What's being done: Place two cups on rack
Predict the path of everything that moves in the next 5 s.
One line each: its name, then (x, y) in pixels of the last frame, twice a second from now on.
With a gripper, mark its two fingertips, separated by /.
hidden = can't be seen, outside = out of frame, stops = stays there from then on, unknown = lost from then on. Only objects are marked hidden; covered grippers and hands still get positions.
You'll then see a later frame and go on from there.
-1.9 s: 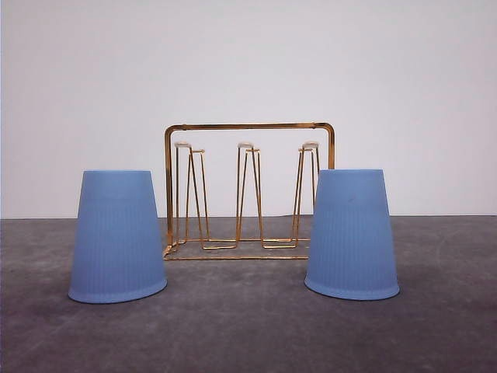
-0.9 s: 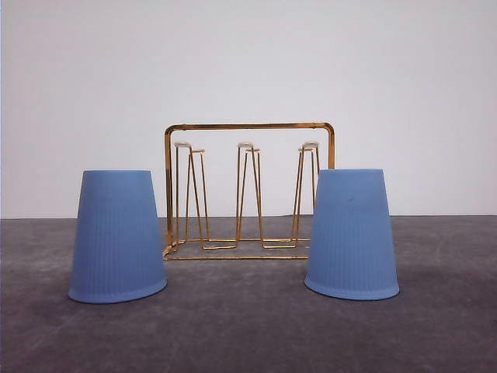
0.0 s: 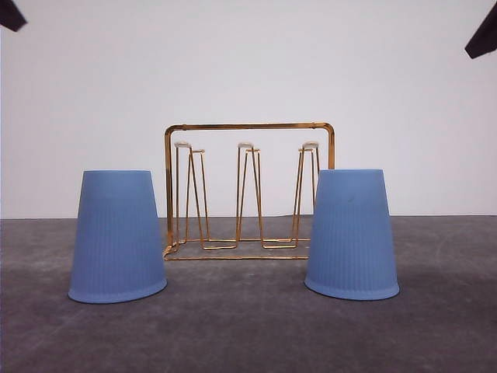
blue ribbed cup: (117, 238) (117, 238) (117, 238) (119, 235) (123, 159) (147, 105) (171, 113) (182, 172) (181, 185) stops
left gripper: (22, 26)/(0, 58) (134, 96)/(82, 125) (158, 211)/(99, 219) (158, 224)/(105, 225) (161, 154)/(107, 162) (181, 99)/(130, 109) (201, 107)/(153, 115) (211, 165)/(165, 170) (187, 130)/(143, 141) (154, 104)/(109, 124) (68, 135)/(8, 164)
right gripper: (468, 54)/(495, 72) (461, 41)/(495, 61) (461, 41)/(495, 61) (461, 41)/(495, 61) (461, 41)/(495, 61) (461, 42)/(495, 62) (461, 43)/(495, 62) (461, 43)/(495, 62) (461, 43)/(495, 62) (459, 47)/(495, 66) (389, 117)/(431, 135)

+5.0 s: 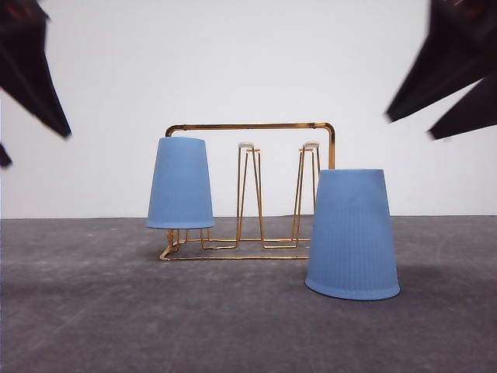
blue ribbed cup: (181, 185) (181, 185) (181, 185) (181, 185) (191, 184) (185, 185) (181, 185) (185, 185) stops
blue ribbed cup: (352, 236) (352, 236) (355, 187) (341, 100) (317, 102) (307, 144) (317, 166) (312, 178) (310, 185) stops
left gripper: (68, 135)/(8, 164) (58, 100)/(1, 129) (57, 101)/(0, 129) (57, 101)/(0, 129) (57, 101)/(0, 129) (57, 101)/(0, 129) (56, 101)/(0, 129) (50, 107)/(0, 135) (44, 112)/(0, 140) (36, 120)/(0, 148) (21, 126)/(0, 148)
right gripper: (389, 117)/(431, 135) (321, 207)/(377, 212) (320, 173)/(377, 179) (308, 94)/(361, 103) (289, 98)/(335, 100) (279, 139)/(325, 139) (288, 151)/(341, 153) (326, 93)/(382, 105) (368, 78)/(426, 96) (426, 120)/(485, 136) (462, 137)/(495, 144)

